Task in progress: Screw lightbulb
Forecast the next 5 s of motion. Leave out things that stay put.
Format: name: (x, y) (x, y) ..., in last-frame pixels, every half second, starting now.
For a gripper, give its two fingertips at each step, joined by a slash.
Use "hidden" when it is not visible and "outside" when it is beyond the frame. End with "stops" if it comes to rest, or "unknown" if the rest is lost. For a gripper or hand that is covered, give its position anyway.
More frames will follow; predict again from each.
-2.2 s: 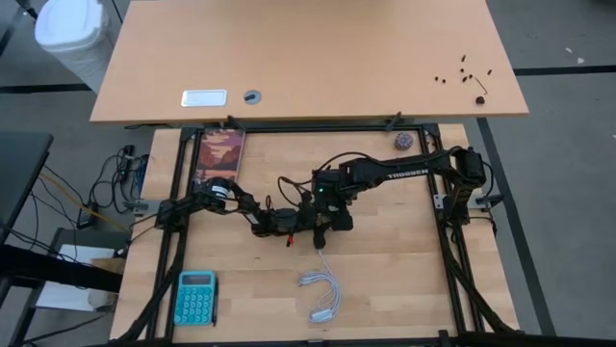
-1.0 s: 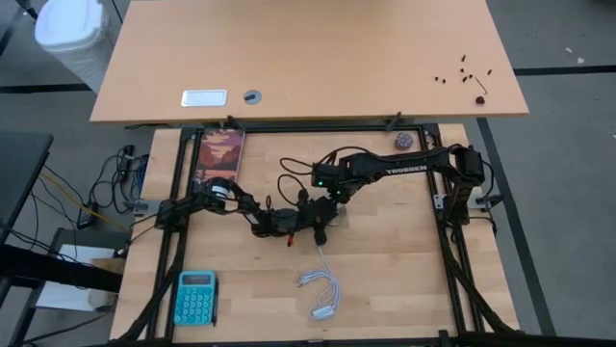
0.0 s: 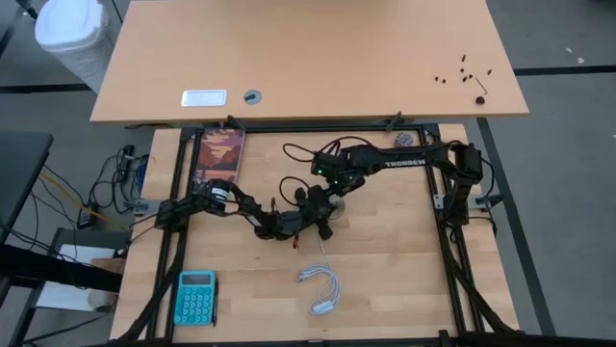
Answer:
white light bulb: (334, 196) (335, 196) (334, 196) (337, 200) (339, 204) stops
round lamp socket with white cord: (333, 208) (334, 209) (334, 210) (336, 214) (338, 218) stops
robot's left gripper: (331, 197)/(338, 207) (332, 199)/(338, 208) (331, 199)/(337, 208) (337, 207)/(342, 218) stops
robot's right gripper: (319, 203)/(335, 195) (320, 197)/(338, 187) (320, 181)/(334, 169) (347, 196)/(338, 174) (360, 204)/(346, 183) (358, 211)/(342, 193) (352, 214)/(333, 198) (348, 220)/(328, 208) (346, 222)/(325, 210) (345, 220)/(329, 211) (344, 219)/(331, 208)

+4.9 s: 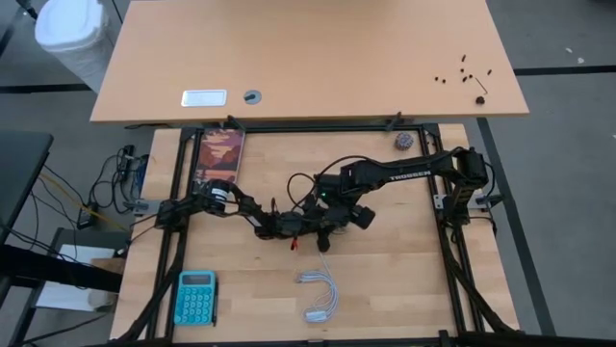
robot's left gripper: (339, 212)/(343, 222) (337, 207)/(342, 218) (337, 207)/(342, 217) (337, 206)/(342, 217) (337, 206)/(342, 217) (337, 206)/(342, 217) (337, 206)/(342, 217) (337, 207)/(342, 217) (337, 207)/(342, 217) (336, 206)/(341, 216) (333, 201)/(339, 211)
robot's right gripper: (344, 220)/(331, 210) (340, 220)/(331, 206) (333, 218)/(334, 203) (328, 215)/(337, 202) (327, 213)/(338, 202) (327, 207)/(339, 191) (339, 186)/(347, 166) (353, 212)/(357, 195) (344, 219)/(345, 200) (340, 224)/(340, 205) (352, 228)/(350, 211)

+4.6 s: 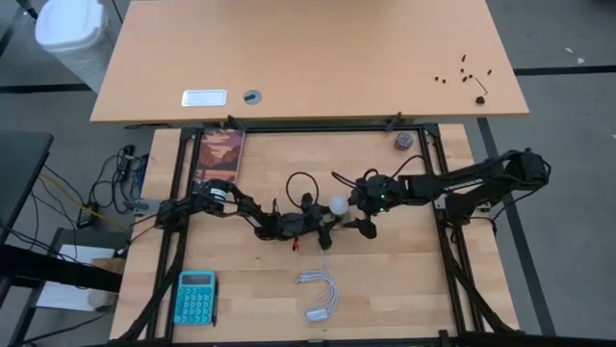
robot's right gripper: (343, 227)/(342, 208) (351, 219)/(351, 202) (338, 212)/(339, 195) (345, 226)/(343, 209) (348, 213)/(350, 196) (337, 213)/(338, 196) (350, 232)/(345, 217) (347, 211)/(348, 194) (339, 213)/(338, 196) (342, 213)/(338, 193) (338, 217)/(331, 195)

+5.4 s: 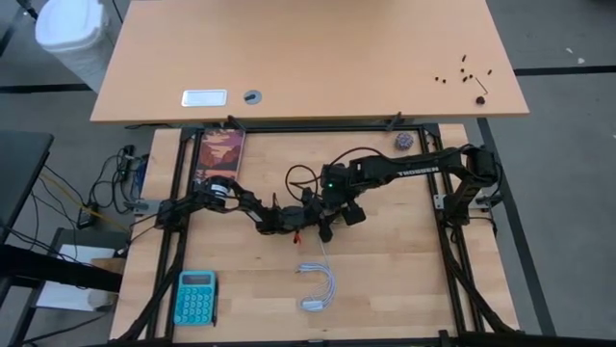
robot's right gripper: (339, 213)/(332, 196) (338, 208)/(337, 192) (337, 210)/(344, 196) (333, 211)/(342, 197) (331, 206)/(339, 187) (348, 194)/(351, 173) (352, 212)/(353, 192) (342, 216)/(341, 197) (354, 226)/(349, 209) (349, 212)/(349, 193) (345, 215)/(338, 194)

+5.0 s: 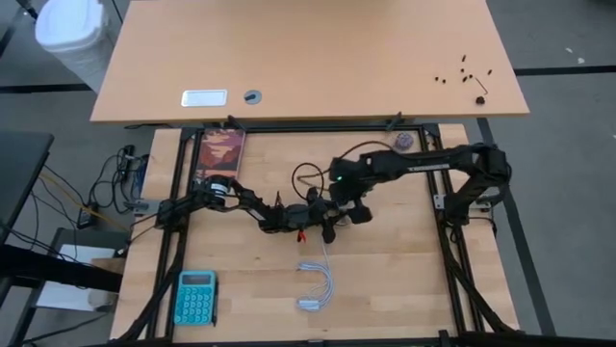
robot's right gripper: (345, 215)/(338, 194) (345, 215)/(338, 198) (344, 211)/(342, 196) (342, 209)/(347, 196) (346, 219)/(351, 201) (349, 218)/(352, 201) (338, 211)/(340, 193) (337, 211)/(337, 195) (336, 210)/(336, 193) (329, 206)/(330, 189) (333, 210)/(334, 194)

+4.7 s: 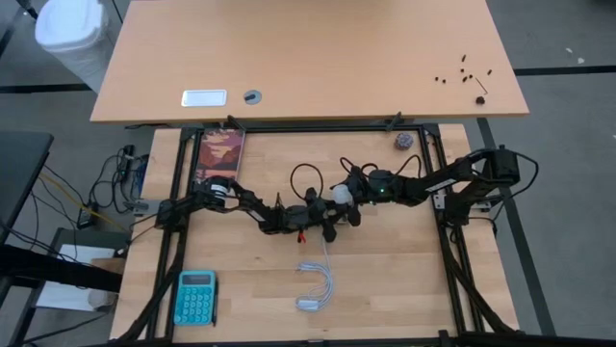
robot's right gripper: (329, 204)/(331, 187) (339, 213)/(338, 197) (340, 214)/(336, 195) (341, 212)/(335, 195) (344, 215)/(336, 195) (342, 215)/(333, 194) (342, 213)/(333, 193) (349, 213)/(339, 193) (345, 213)/(337, 194) stops

